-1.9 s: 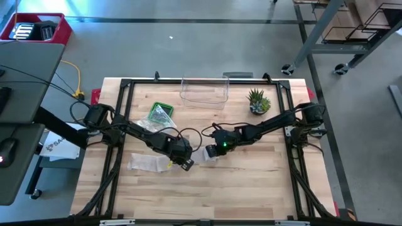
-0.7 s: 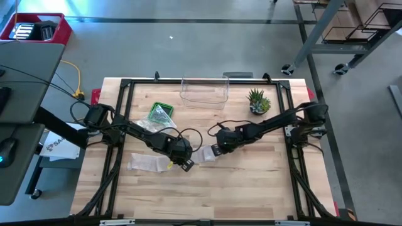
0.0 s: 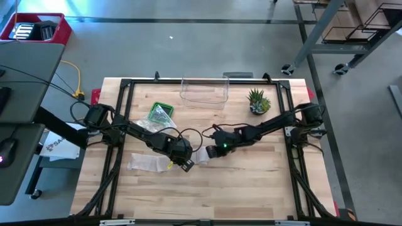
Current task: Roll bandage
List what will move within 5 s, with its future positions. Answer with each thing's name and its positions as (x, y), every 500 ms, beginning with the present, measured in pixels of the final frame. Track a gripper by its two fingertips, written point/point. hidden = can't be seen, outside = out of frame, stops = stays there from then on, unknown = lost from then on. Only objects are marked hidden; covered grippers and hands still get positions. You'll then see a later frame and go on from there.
white gauze bandage: (171, 160) (171, 160) (172, 160) (172, 160) (172, 160) (172, 160) (172, 160) (173, 163) (176, 163) (186, 152) (193, 138)
robot's left gripper: (184, 162)/(184, 162) (176, 160)/(176, 160) (181, 157)/(181, 157) (194, 150)/(194, 150) (199, 142)/(200, 146) (207, 143)/(206, 151) (207, 147)/(206, 155) (206, 154)/(205, 159) (205, 151)/(205, 151) (203, 134)/(203, 134) (203, 100)/(203, 100)
robot's right gripper: (210, 156)/(210, 156) (208, 156)/(208, 156) (210, 155)/(210, 155) (215, 145)/(215, 145) (215, 147)/(215, 147) (219, 157)/(221, 151) (222, 159)/(224, 151) (223, 157)/(225, 150) (229, 143)/(232, 136) (230, 130)/(234, 124) (217, 116)/(221, 110)

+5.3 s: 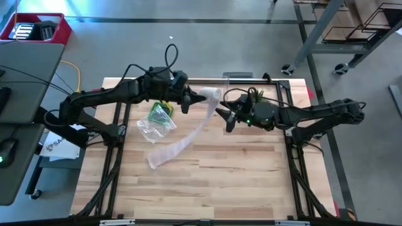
white gauze bandage: (194, 131) (206, 120) (212, 115) (212, 116) (212, 116) (211, 115) (211, 115) (211, 115) (210, 114) stops
robot's left gripper: (205, 98)/(205, 98) (205, 93)/(205, 93) (203, 92)/(203, 92) (203, 92)/(203, 92) (203, 90)/(203, 90) stops
robot's right gripper: (215, 109)/(220, 103) (216, 105)/(221, 99) (219, 116)/(224, 110) (220, 111)/(226, 106) (220, 112)/(225, 107) (218, 110)/(222, 106) (217, 108)/(220, 105) (215, 104)/(220, 99) (212, 109)/(213, 109) (209, 112)/(209, 112) (209, 118)/(210, 117)

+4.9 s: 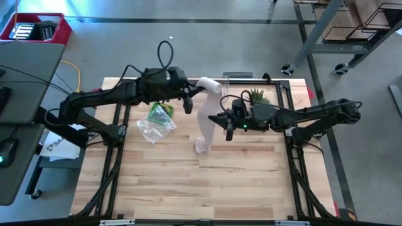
white gauze bandage: (207, 114) (211, 119) (212, 125) (198, 146) (197, 143) (196, 143) (192, 144) (194, 146) (201, 150) (208, 153) (212, 156)
robot's left gripper: (205, 87)/(205, 87) (206, 100)/(206, 100) (205, 110)/(205, 110) (184, 146)/(184, 146) (184, 133)/(184, 133) (184, 136)/(184, 136) (184, 135)/(184, 135) (184, 135)/(184, 135) (185, 132)/(185, 132) (214, 130)/(214, 130) (233, 142)/(233, 142)
robot's right gripper: (209, 117)/(209, 117) (212, 114)/(216, 106) (231, 118)/(235, 110) (233, 126)/(237, 120) (227, 138)/(228, 137) (214, 158)/(214, 158) (192, 159)/(192, 159) (186, 150)/(186, 150) (215, 134)/(215, 134) (234, 112)/(234, 112) (254, 107)/(254, 107)

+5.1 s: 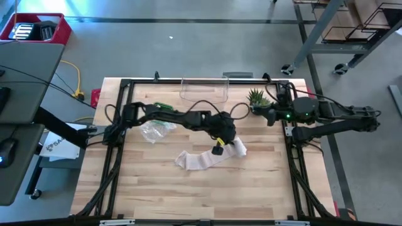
robot's left gripper: (234, 144)/(234, 144) (249, 140)/(249, 142) (252, 134)/(251, 140) (217, 146)/(216, 148) (218, 154)/(218, 155) (219, 159)/(219, 159) (214, 161)/(214, 161) (209, 161)/(209, 161) (197, 158)/(197, 158) (196, 153)/(196, 153) (201, 151)/(201, 151)
robot's right gripper: (253, 108)/(253, 108) (252, 109)/(252, 109) (252, 108)/(252, 108) (255, 121)/(255, 121) (244, 150)/(244, 150) (243, 150)/(243, 150) (240, 148)/(240, 148) (244, 149)/(244, 149) (243, 147)/(243, 147) (240, 147)/(240, 147) (244, 147)/(244, 147)

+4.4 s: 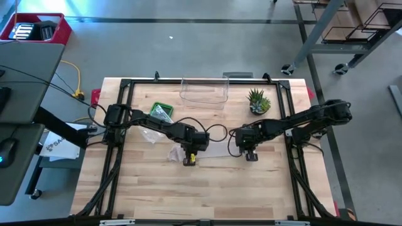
robot's left gripper: (195, 153)/(195, 153) (198, 153)/(198, 153) (212, 144)/(212, 144) (220, 154)/(220, 154) (226, 149)/(226, 149) (225, 149)/(225, 149) (225, 149)/(225, 149) (225, 147)/(225, 147) (227, 145)/(227, 145) (226, 149)/(226, 149) (226, 150)/(226, 150)
robot's right gripper: (242, 147)/(242, 147) (239, 145)/(239, 145) (252, 160)/(252, 160) (250, 165)/(250, 165) (246, 162)/(246, 162) (247, 160)/(247, 160) (242, 152)/(242, 152) (242, 157)/(242, 157) (245, 153)/(245, 153) (249, 152)/(249, 152) (245, 146)/(245, 146)

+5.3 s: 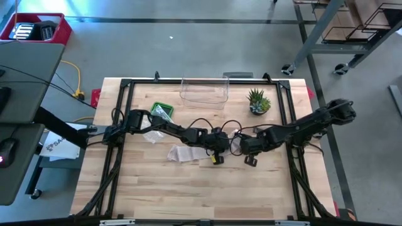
robot's left gripper: (225, 150)/(225, 150) (221, 138)/(221, 138) (226, 137)/(226, 137) (232, 134)/(232, 134) (230, 142)/(230, 142) (230, 139)/(230, 139) (233, 139)/(233, 139) (232, 138)/(232, 138) (236, 137)/(236, 137) (232, 136)/(232, 136) (220, 147)/(220, 147)
robot's right gripper: (247, 150)/(247, 150) (248, 132)/(248, 132) (247, 134)/(252, 132) (243, 139)/(247, 139) (242, 135)/(245, 134) (241, 135)/(244, 134) (239, 137)/(243, 136) (239, 140)/(242, 139) stops

